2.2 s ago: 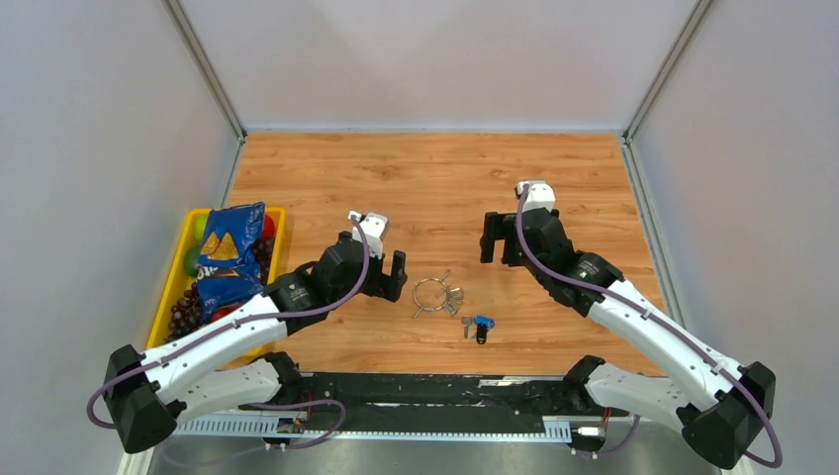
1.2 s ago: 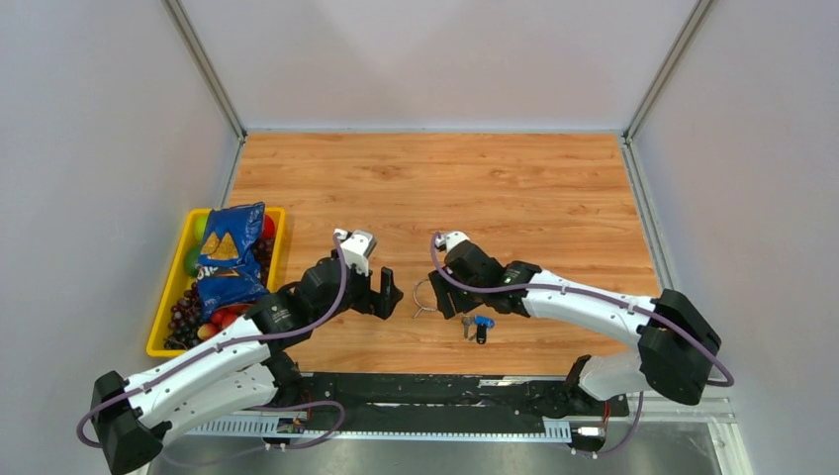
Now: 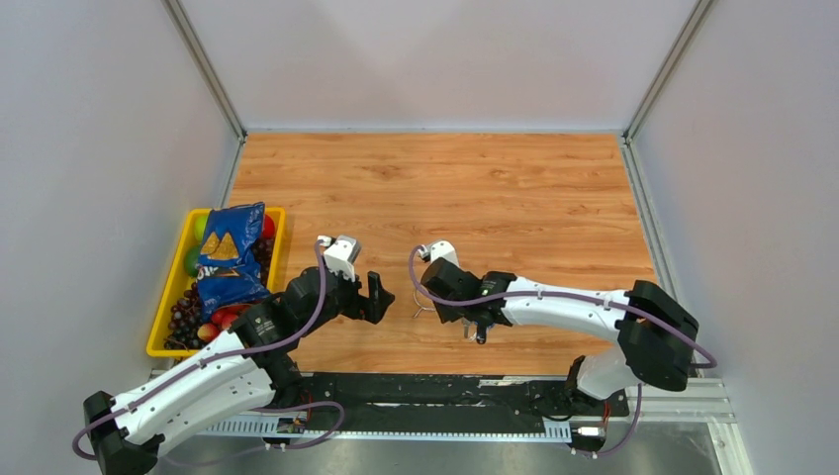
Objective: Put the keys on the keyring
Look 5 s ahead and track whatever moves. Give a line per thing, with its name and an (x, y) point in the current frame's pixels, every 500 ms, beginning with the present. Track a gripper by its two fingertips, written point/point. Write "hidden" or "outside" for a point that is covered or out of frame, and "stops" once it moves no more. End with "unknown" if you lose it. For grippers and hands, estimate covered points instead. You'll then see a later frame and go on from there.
large metal keyring with clips: (435, 295) (435, 295) (435, 295) (435, 295) (435, 295) hidden hidden hidden (376, 298) stops
robot's left gripper: (362, 283)/(393, 295) (361, 284)/(393, 295) (360, 286)/(391, 296) (359, 285)/(390, 295) (357, 285)/(388, 294) (355, 286)/(387, 295) (355, 286)/(387, 295) (354, 285)/(386, 294) (352, 282)/(382, 291) (349, 282)/(381, 288) (350, 281)/(350, 281)
robot's right gripper: (440, 307)/(449, 303) (435, 281)/(448, 276) (431, 279)/(443, 275) (415, 300)/(428, 294) (410, 302)/(422, 298) (412, 302)/(421, 299) (416, 300)/(416, 300) (416, 299)/(416, 299) (411, 267)/(411, 267) (424, 291)/(429, 290) (403, 296)/(403, 296)

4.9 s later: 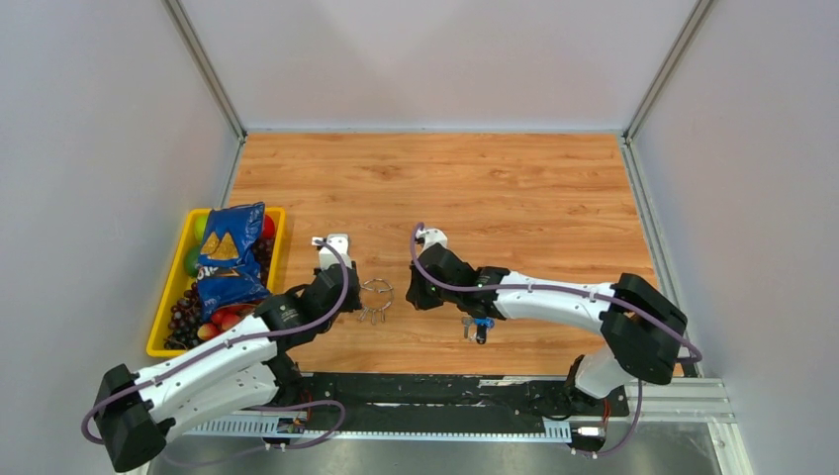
large metal keyring with clips: (375, 298) (371, 299) (370, 300) (388, 297) (415, 288) stops
robot's left gripper: (351, 284)/(358, 284) (340, 273)/(340, 273) (348, 278)/(348, 278) (361, 282)/(361, 282) (406, 300)/(406, 300) (418, 311)/(418, 311) (376, 292)/(390, 294) (359, 294)/(382, 296) stops
robot's right gripper: (408, 296)/(408, 296) (387, 297)/(387, 297) (384, 301)/(384, 301) (403, 281)/(403, 281) (417, 267)/(417, 267) (418, 254)/(419, 254) (428, 286)/(443, 282) (429, 294)/(441, 292) (431, 297)/(439, 295) (427, 296)/(431, 296) (429, 297)/(429, 297)

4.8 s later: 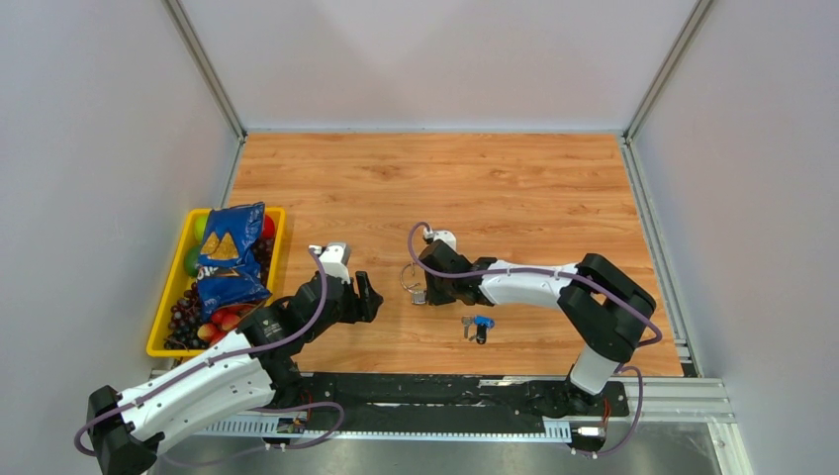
large metal keyring with clips: (417, 282) (421, 290) (430, 296) (426, 296) (417, 293) (411, 292) (407, 293) (409, 296) (408, 297) (406, 294) (403, 292)
robot's left gripper: (358, 295)/(381, 297) (359, 297)/(382, 299) (376, 284)/(397, 294) (394, 280)/(411, 298) (401, 274)/(416, 299) (409, 274)/(423, 301) (409, 267)/(423, 293) (419, 280)/(422, 287) (417, 285)/(417, 285) (414, 279)/(414, 279) (413, 266)/(413, 266)
robot's right gripper: (428, 297)/(431, 296) (435, 302)/(435, 302) (435, 286)/(435, 286) (430, 281)/(430, 281) (426, 287)/(426, 287) (422, 284)/(422, 284) (418, 292)/(418, 292) (416, 293)/(416, 293) (410, 293)/(416, 288) (416, 280)/(431, 268) (400, 286)/(415, 269)

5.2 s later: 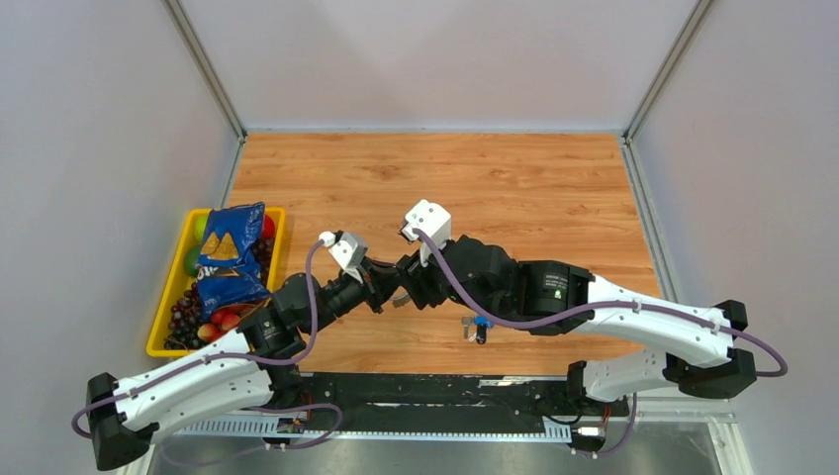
large metal keyring with clips: (401, 291) (399, 293) (398, 292) (397, 291) (396, 291) (390, 290) (381, 287) (384, 281) (388, 276) (392, 273) (395, 276)
robot's left gripper: (411, 268)/(411, 268) (407, 271)/(407, 271) (406, 272)/(406, 272) (404, 270)/(404, 270) (404, 270)/(404, 270) (396, 269)/(406, 281) (385, 275)/(397, 295) (379, 268)/(391, 289) (389, 267)/(400, 284) (392, 257)/(403, 274) (395, 259)/(403, 271)
robot's right gripper: (398, 275)/(415, 258) (395, 263)/(405, 254) (394, 264)/(402, 256) (395, 269)/(402, 262) (398, 267)/(398, 267) (392, 272)/(392, 272) (386, 273)/(386, 273) (395, 278)/(395, 278) (396, 261)/(396, 261) stops

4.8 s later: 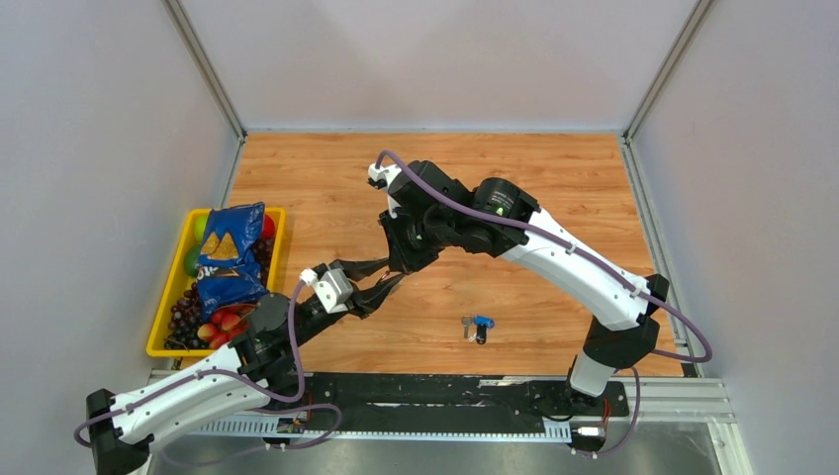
large metal keyring with clips: (393, 274) (397, 278) (395, 280) (393, 281) (387, 280) (381, 278) (371, 273) stops
robot's left gripper: (395, 259)/(404, 272) (395, 260)/(403, 272) (395, 262)/(402, 272) (399, 265)/(399, 265) (398, 264)/(398, 264) (384, 255)/(384, 255) (371, 251)/(371, 251) (371, 252)/(371, 252) (374, 254)/(374, 254) stops
robot's right gripper: (393, 264)/(393, 264) (393, 265)/(393, 265) (393, 265)/(393, 265) (392, 264)/(392, 264) (392, 266)/(397, 262) (415, 264)/(433, 253) (451, 293)/(470, 285) (474, 313)/(491, 309) (479, 320)/(495, 318) (474, 314)/(489, 312) (472, 322)/(485, 319)

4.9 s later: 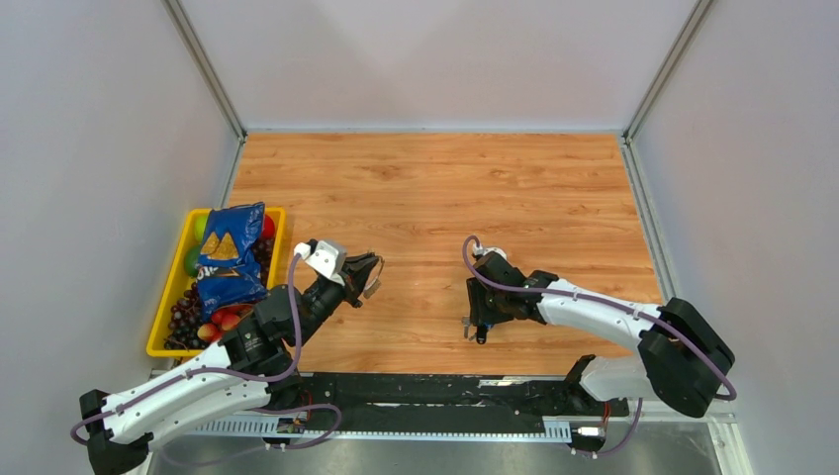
large metal keyring with clips: (374, 276) (374, 276) (375, 276) (375, 276) (376, 276) (382, 280) (385, 282) (388, 284) stops
black-headed key: (480, 335) (478, 341) (476, 345) (473, 342) (461, 331) (459, 319) (435, 310) (412, 300) (400, 294) (395, 290) (393, 289)
robot's left gripper: (377, 255)/(377, 255) (377, 255)/(377, 255) (378, 255)/(378, 255) (378, 255)/(378, 255) (378, 256)/(378, 256) (385, 261)/(385, 261) (392, 264)/(392, 264) (392, 265)/(392, 265) stops
robot's right gripper: (472, 319)/(486, 317) (475, 329)/(484, 327) (480, 334)/(483, 334) (481, 337)/(481, 337) (472, 328)/(472, 328) (458, 310)/(458, 310) (436, 291)/(436, 291) (416, 281)/(416, 281) (404, 280)/(404, 280) (397, 276)/(397, 276) (394, 275)/(394, 275)

